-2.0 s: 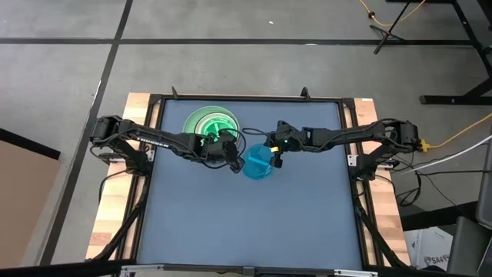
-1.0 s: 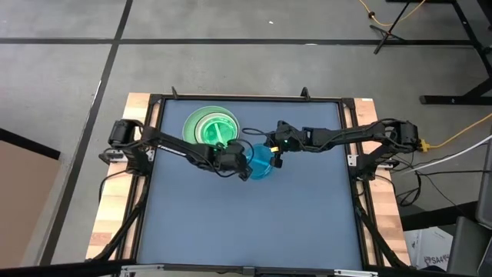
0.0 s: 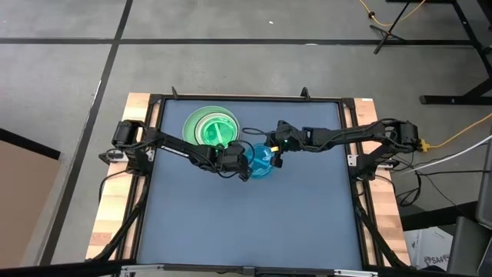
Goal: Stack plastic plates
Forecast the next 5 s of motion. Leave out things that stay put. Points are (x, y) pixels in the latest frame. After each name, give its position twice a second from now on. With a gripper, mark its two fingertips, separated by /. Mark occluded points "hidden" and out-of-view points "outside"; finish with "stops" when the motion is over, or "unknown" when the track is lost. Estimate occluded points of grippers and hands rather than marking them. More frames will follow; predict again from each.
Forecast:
translucent blue plastic plate: (258, 162) (258, 162) (259, 163) (257, 157) (245, 143) (228, 131) (218, 127) (217, 129) (215, 132) stops
robot's left gripper: (243, 160)/(243, 160) (243, 160)/(243, 160) (244, 162)/(244, 162) (242, 158)/(242, 158) (227, 141)/(228, 141) (212, 128)/(212, 128) (202, 120)/(202, 120) (199, 136)/(199, 136) (201, 133)/(201, 133) stops
robot's right gripper: (265, 144)/(265, 144) (264, 146)/(265, 143) (266, 144)/(267, 141) (278, 135)/(279, 132) (298, 131)/(299, 128) (308, 140)/(309, 137) (312, 143)/(313, 140) stops

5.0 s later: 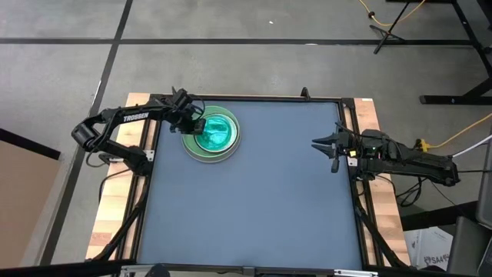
robot's left gripper: (199, 134)/(202, 134) (202, 132)/(205, 132) (194, 139)/(197, 138) (194, 138)/(196, 140) (203, 139)/(204, 142) (198, 145)/(198, 148) (188, 143)/(188, 147) (188, 144)/(187, 148) (192, 147)/(192, 151) (194, 151)/(193, 155) (195, 155)/(194, 159)

